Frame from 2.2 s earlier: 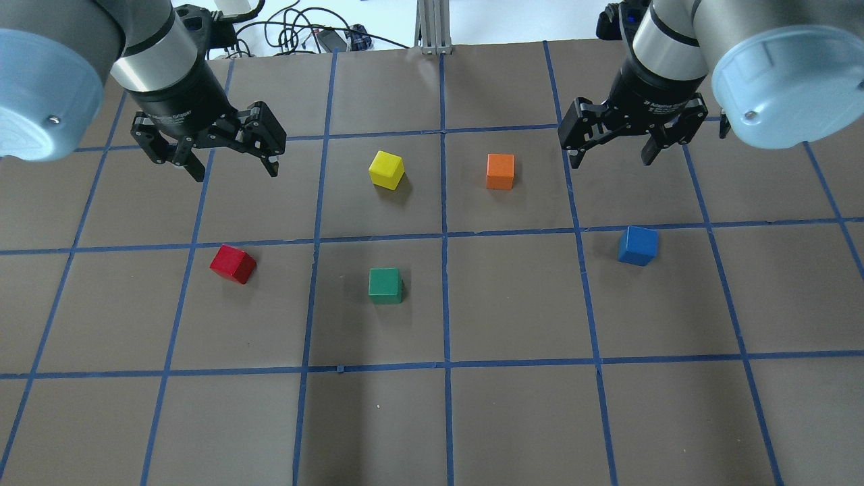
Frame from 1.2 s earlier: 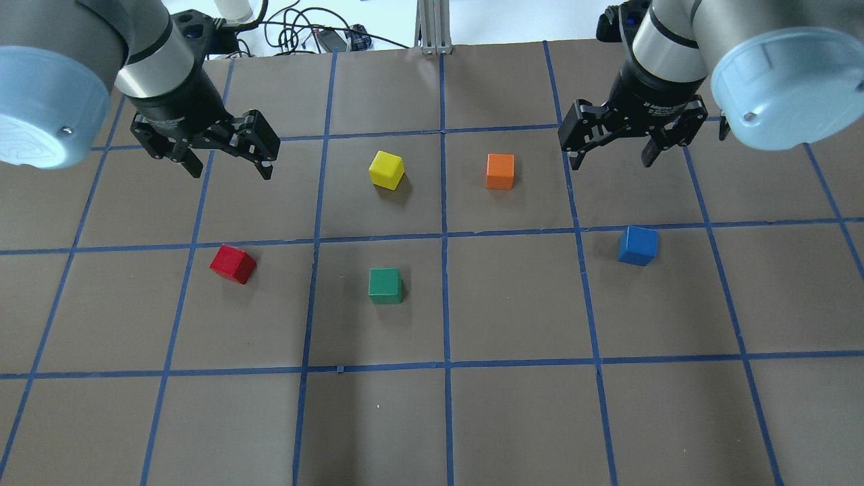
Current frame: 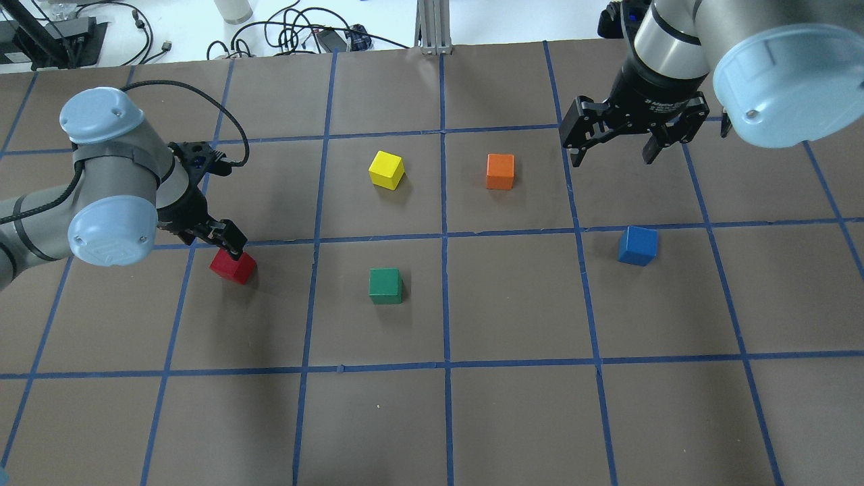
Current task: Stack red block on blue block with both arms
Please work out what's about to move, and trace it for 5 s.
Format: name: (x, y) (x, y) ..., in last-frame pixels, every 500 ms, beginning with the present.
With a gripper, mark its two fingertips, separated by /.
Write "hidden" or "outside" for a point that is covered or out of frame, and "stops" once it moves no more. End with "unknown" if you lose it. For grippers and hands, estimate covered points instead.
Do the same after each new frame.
red block: (232, 265) (232, 265) (232, 250) (232, 234) (269, 206) (325, 205) (382, 204) (429, 205) (448, 216) (469, 236) (476, 248)
robot's left gripper: (193, 241)/(237, 255) (202, 249)/(243, 262) (206, 256)/(239, 267) (213, 238)/(238, 245) (262, 194)/(291, 196) (353, 192)/(384, 189) (400, 203)/(431, 200) (412, 205)/(443, 201) (430, 217)/(459, 211) (458, 236)/(486, 233) (458, 247)/(488, 246)

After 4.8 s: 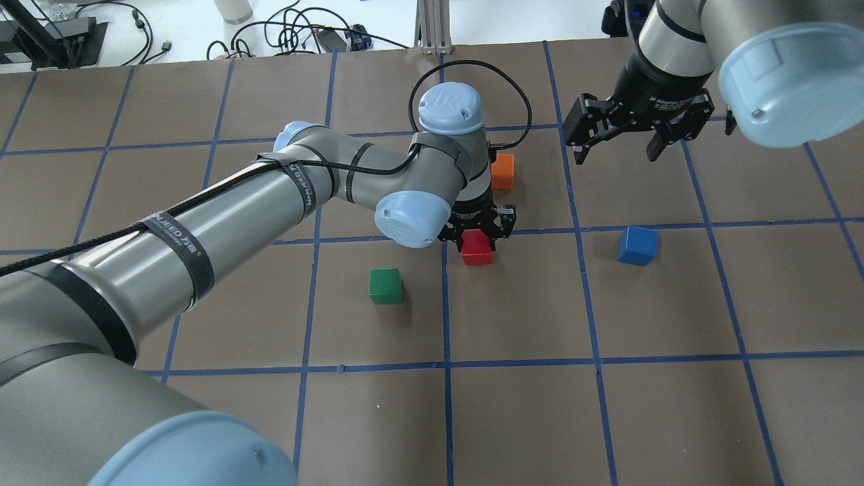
red block: (477, 247) (476, 249) (475, 250) (475, 250) (475, 250) (475, 250) (495, 237) (519, 221) (632, 225) (656, 231) (655, 231)
robot's left gripper: (461, 247)/(490, 246) (443, 235)/(492, 234) (379, 193)/(430, 188) (305, 173)/(361, 170) (263, 179)/(321, 178) (258, 187)/(317, 187) (258, 189)/(316, 189) stops
robot's right gripper: (581, 158)/(647, 155) (579, 160)/(645, 157) (554, 184)/(617, 184) (497, 214)/(554, 211) (464, 229)/(515, 227) (452, 249)/(499, 250) (460, 247)/(493, 248) (527, 216)/(559, 217) (624, 222)/(657, 221) (640, 230)/(671, 229) (637, 228)/(669, 229)

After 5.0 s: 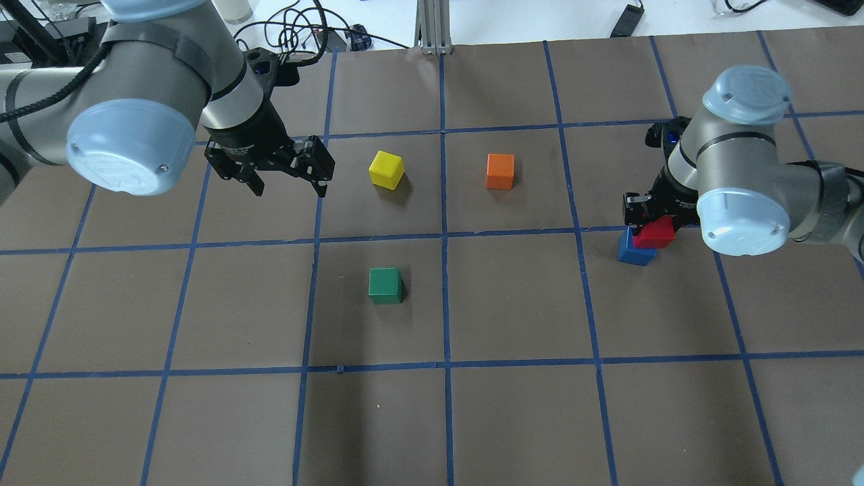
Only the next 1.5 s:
robot's right gripper: (637, 229)/(668, 229) (632, 230)/(663, 231) (629, 229)/(667, 230) (637, 210)/(692, 210)

